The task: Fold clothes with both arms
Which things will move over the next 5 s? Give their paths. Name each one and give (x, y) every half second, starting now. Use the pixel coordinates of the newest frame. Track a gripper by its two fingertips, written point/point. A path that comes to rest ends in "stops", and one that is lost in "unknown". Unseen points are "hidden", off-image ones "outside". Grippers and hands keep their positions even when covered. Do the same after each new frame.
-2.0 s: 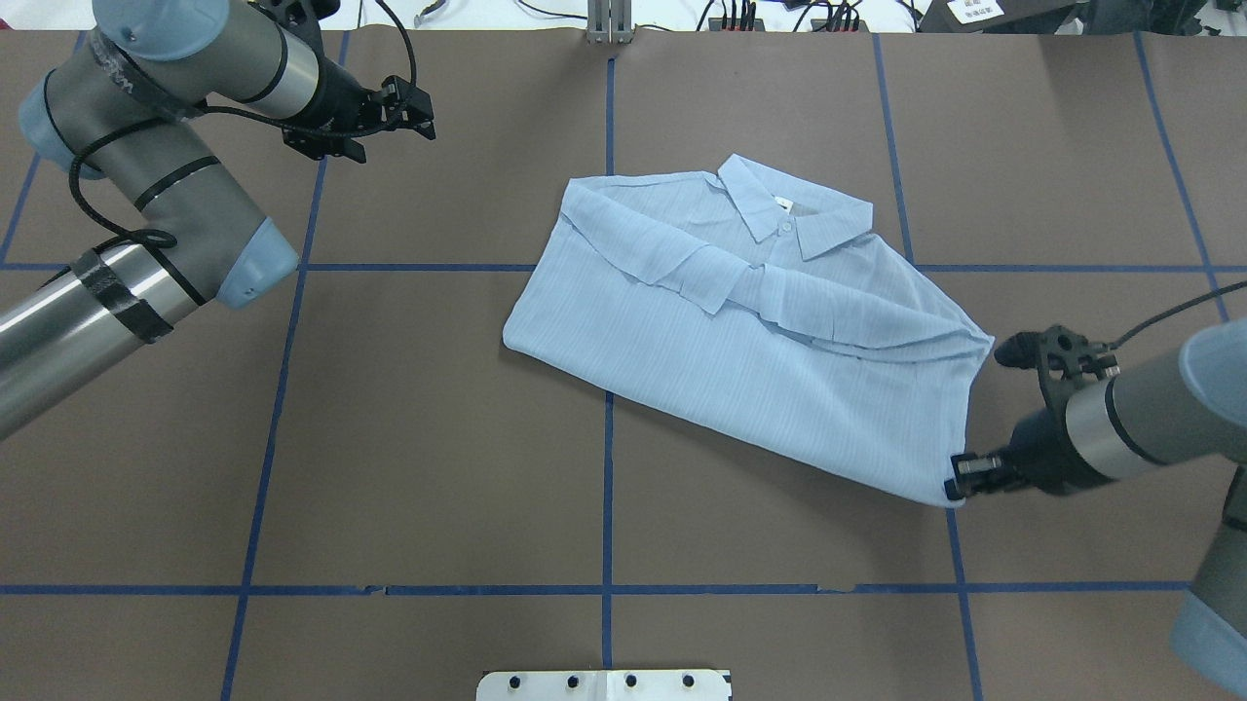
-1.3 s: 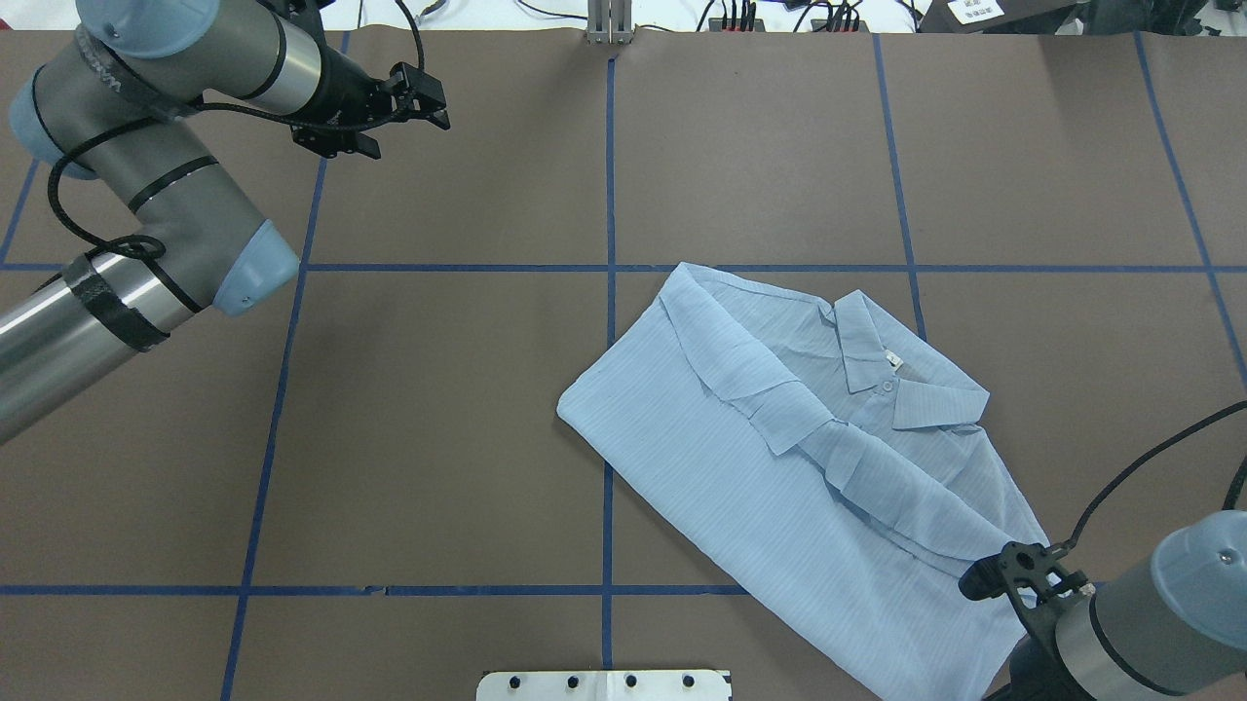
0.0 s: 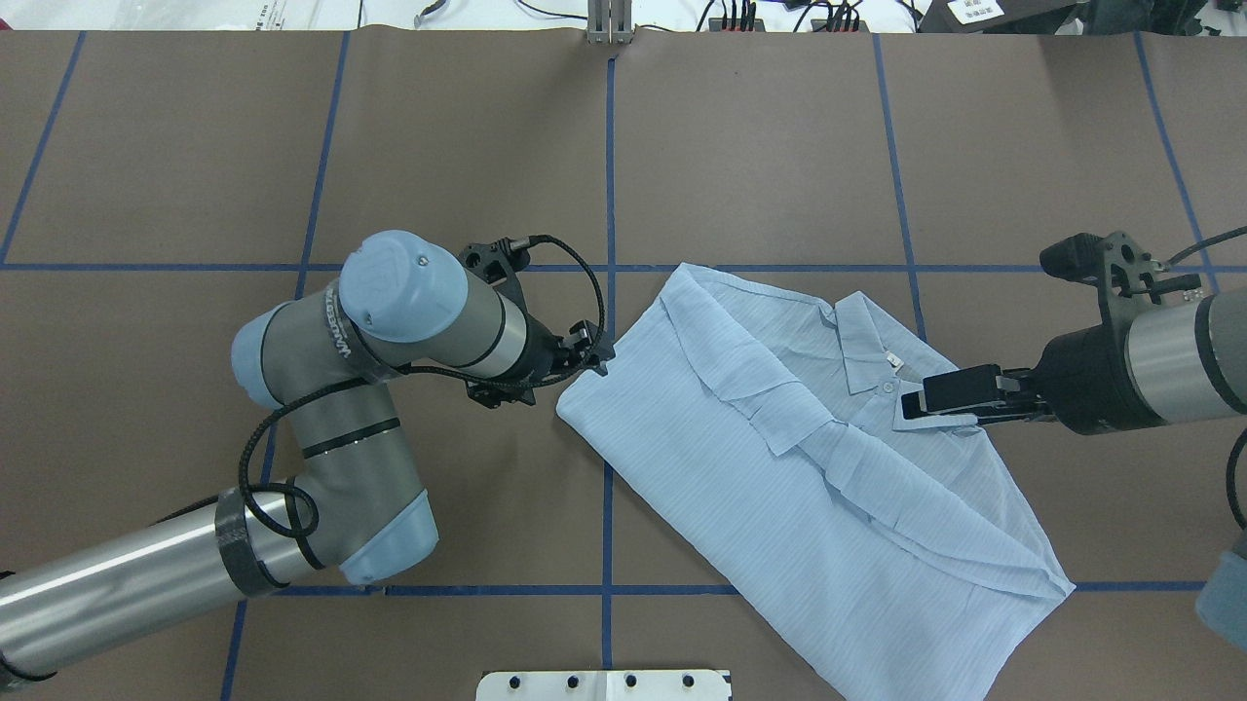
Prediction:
light blue shirt: (822, 485) (822, 485) (822, 485) (822, 485) (820, 482) (758, 438) (704, 395) (673, 357) (655, 335) stops
robot's left gripper: (534, 393)/(600, 367) (546, 425)/(604, 402) (559, 423)/(599, 407) (578, 418)/(591, 413) (578, 392)/(579, 391) (541, 297)/(541, 297) (518, 193)/(519, 193) (529, 143)/(529, 143) (537, 133)/(538, 133) (516, 131)/(556, 123) (467, 153)/(530, 142)
robot's right gripper: (902, 406)/(970, 411) (906, 397)/(975, 403) (912, 395)/(980, 402) (916, 391)/(984, 398) (922, 387)/(990, 394) (925, 379)/(993, 388) (926, 373)/(994, 382) (924, 368)/(992, 378) (919, 364)/(987, 374) (886, 343)/(954, 353) (817, 339)/(888, 346)

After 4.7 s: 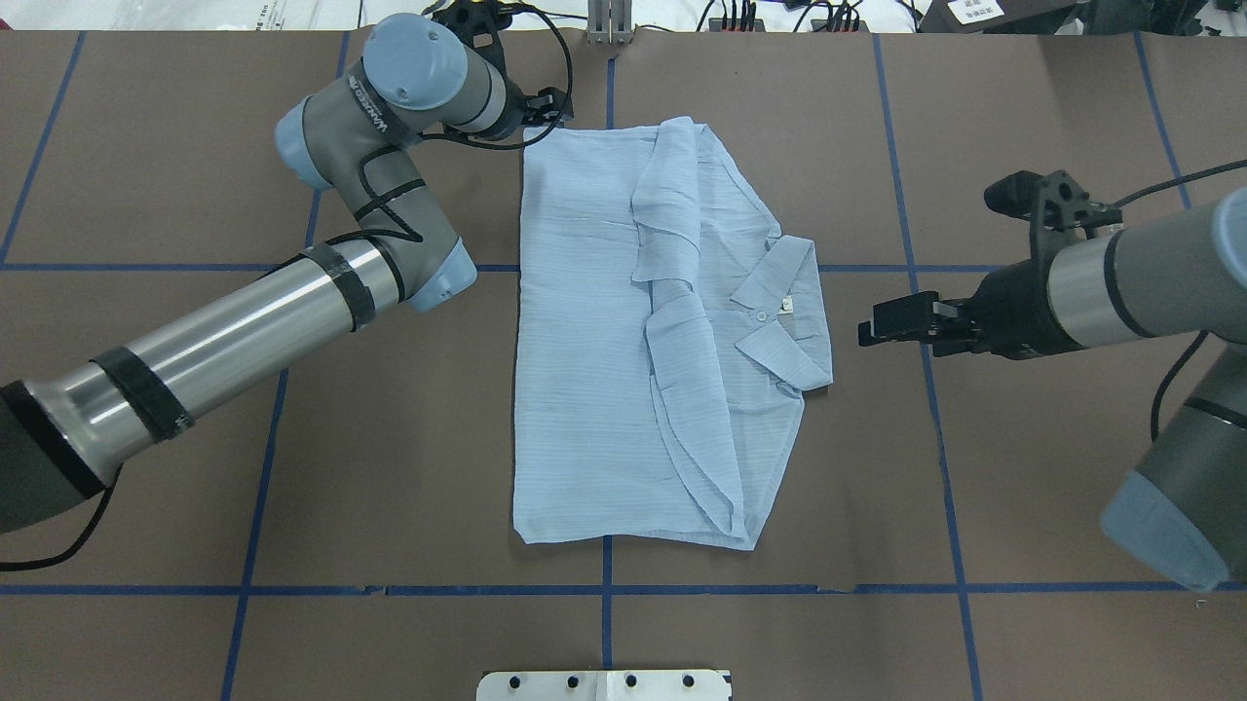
robot's left gripper: (495, 133)/(556, 122) (427, 178)/(492, 166) (384, 211)/(453, 199) (379, 224)/(448, 213) (391, 237)/(459, 227) (400, 245)/(468, 236) (405, 251)/(473, 242) (412, 253)/(480, 244) stops
robot's right gripper: (859, 335)/(928, 344) (768, 357)/(844, 359) (691, 412)/(768, 401) (675, 463)/(748, 442) (675, 487)/(746, 463) (688, 490)/(757, 464) (713, 468)/(781, 441) (787, 465)/(856, 437) (819, 454)/(890, 423) (717, 416)/(785, 386) (697, 413)/(763, 381)

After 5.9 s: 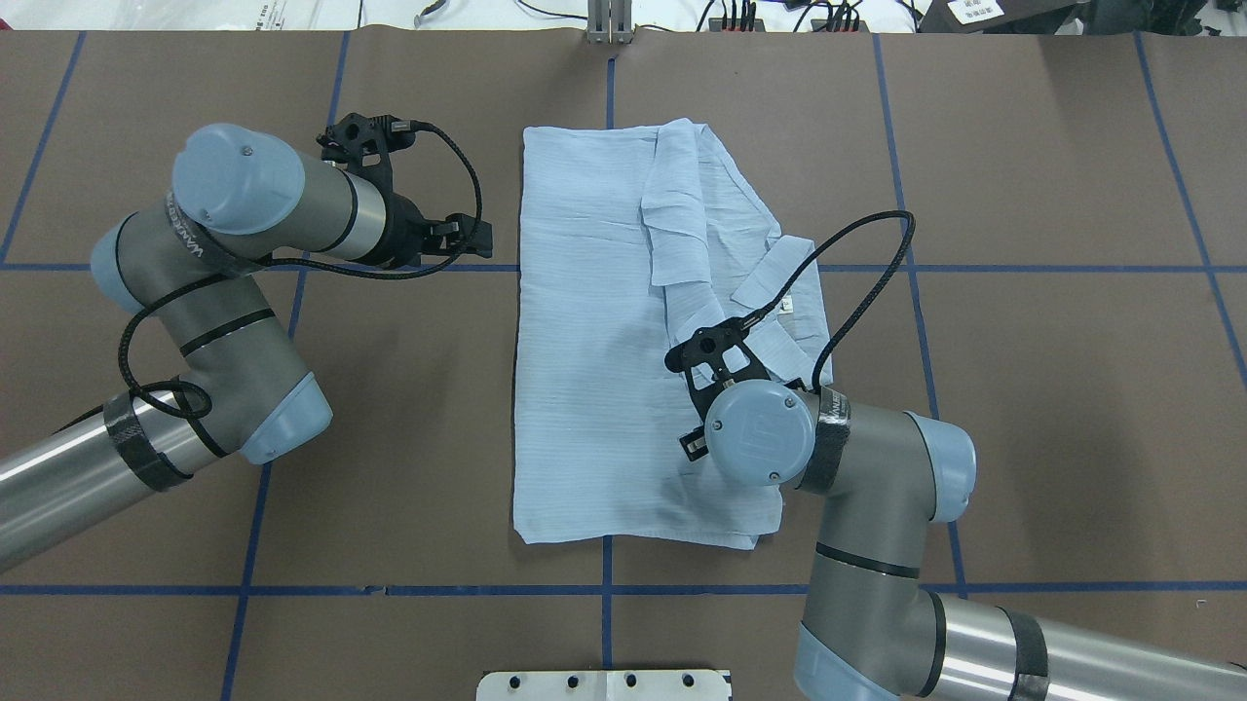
robot's left gripper: (421, 257)/(487, 249) (429, 257)/(495, 249) (444, 251)/(510, 243) (448, 251)/(513, 242) (447, 248)/(513, 238) (449, 245)/(515, 235) (453, 243)/(520, 234) (458, 240)/(525, 231) (466, 236)/(534, 226) (470, 235)/(537, 224) (477, 257)/(545, 241)
robot's right gripper: (708, 431)/(771, 397) (746, 398)/(809, 365) (857, 329)/(923, 297) (821, 269)/(889, 238) (726, 233)/(789, 203) (692, 253)/(751, 223) (688, 282)/(746, 251) (708, 276)/(765, 246) (755, 238)/(813, 207) (803, 201)/(861, 171) (807, 206)/(866, 178)

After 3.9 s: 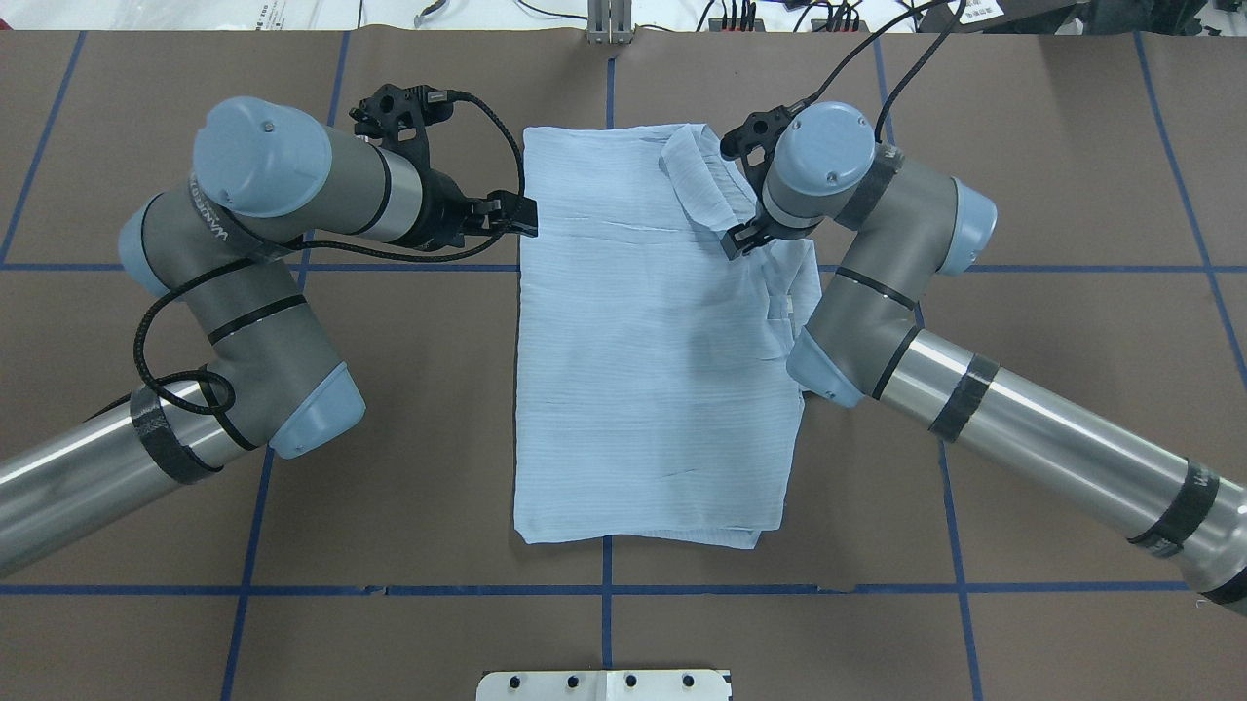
robot's left gripper: (465, 237)/(532, 227) (469, 235)/(537, 224) (474, 246)/(542, 231) (486, 354)/(557, 334) (503, 480)/(574, 451) (505, 531)/(572, 504) (512, 540)/(569, 517) (514, 530)/(559, 511) (528, 522)/(548, 514) (542, 516)/(543, 515) (541, 516)/(542, 516)
robot's right gripper: (743, 247)/(800, 217) (802, 204)/(860, 173) (803, 200)/(862, 172) (852, 258)/(916, 240) (901, 321)/(969, 314) (887, 348)/(956, 345) (884, 350)/(953, 348) (883, 350)/(952, 348) (883, 351)/(953, 348) (861, 364)/(932, 366) (771, 420)/(844, 440)

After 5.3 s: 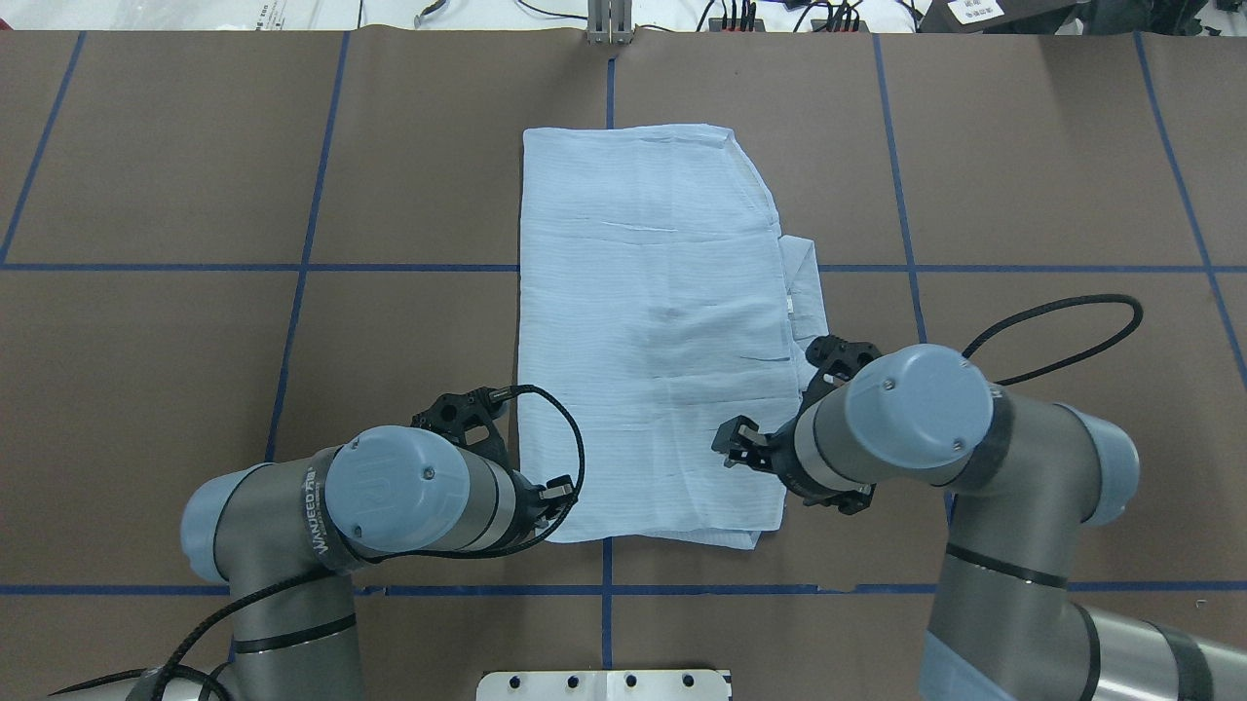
light blue shirt: (655, 335) (655, 335) (655, 335) (655, 335) (655, 335) (655, 335) (655, 335) (655, 335) (652, 344) (638, 397) (627, 428)
robot's left gripper: (540, 517)/(542, 516) (542, 517)/(543, 516) (544, 516)/(545, 516) (544, 515)/(546, 515) (544, 515)/(546, 515) (544, 514)/(545, 514) (543, 513)/(544, 512) (542, 510)/(543, 510) (541, 509)/(542, 508) (525, 547)/(527, 546) (477, 623)/(479, 623)
robot's right gripper: (732, 458)/(805, 491) (700, 508)/(771, 548) (695, 512)/(764, 551) (688, 510)/(756, 548) (693, 513)/(760, 551) (696, 517)/(759, 552) (704, 525)/(740, 544) (714, 523)/(714, 523) (707, 526)/(707, 526) (688, 568)/(689, 569) (681, 610)/(681, 610)

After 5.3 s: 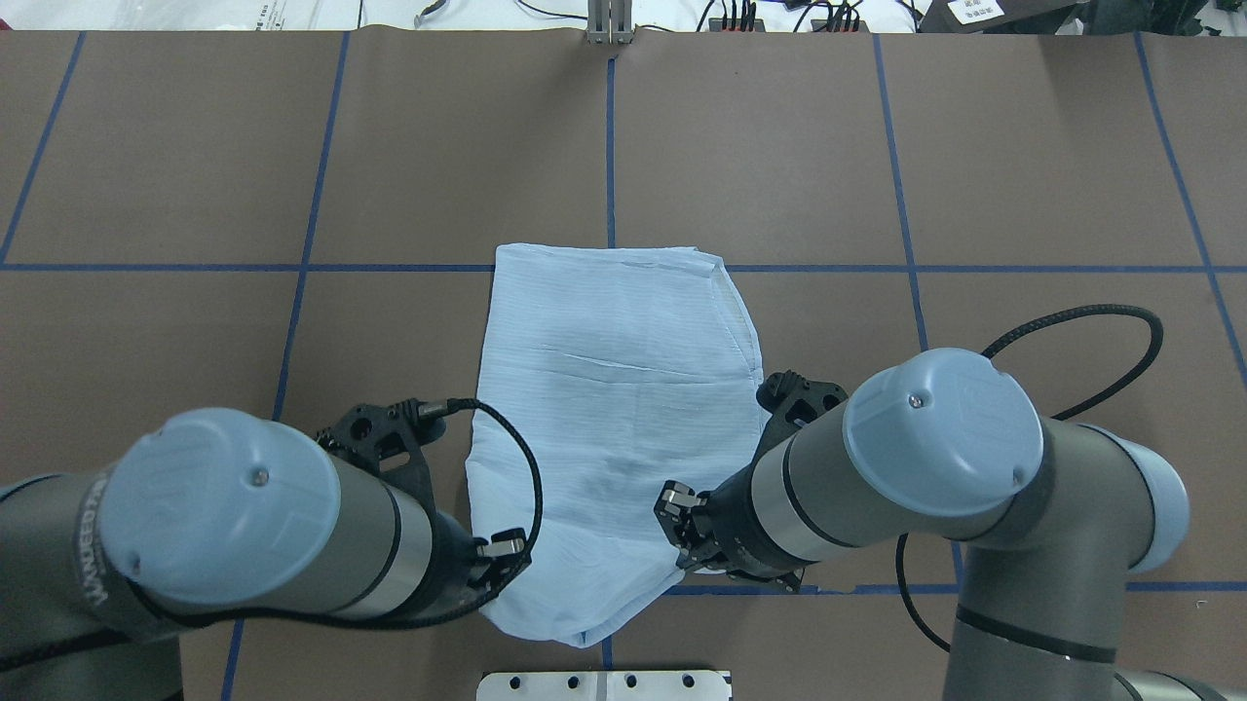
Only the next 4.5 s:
light blue shirt: (622, 434) (625, 406) (626, 383) (623, 372) stops
robot's left gripper: (488, 586)/(489, 585) (489, 410)/(491, 410) (503, 316)/(505, 316) (513, 283)/(514, 283) (513, 274)/(514, 273) (517, 264)/(519, 264) (514, 257)/(516, 257) (465, 227)/(504, 205) (412, 216)/(475, 185) (233, 172)/(304, 160)
robot's right gripper: (683, 559)/(684, 559) (678, 426)/(678, 426) (680, 345)/(680, 345) (670, 281)/(670, 281) (667, 255)/(667, 255) (658, 247)/(658, 247) (654, 245)/(661, 249) (648, 229)/(694, 249) (691, 186)/(758, 209) (863, 125)/(938, 122)

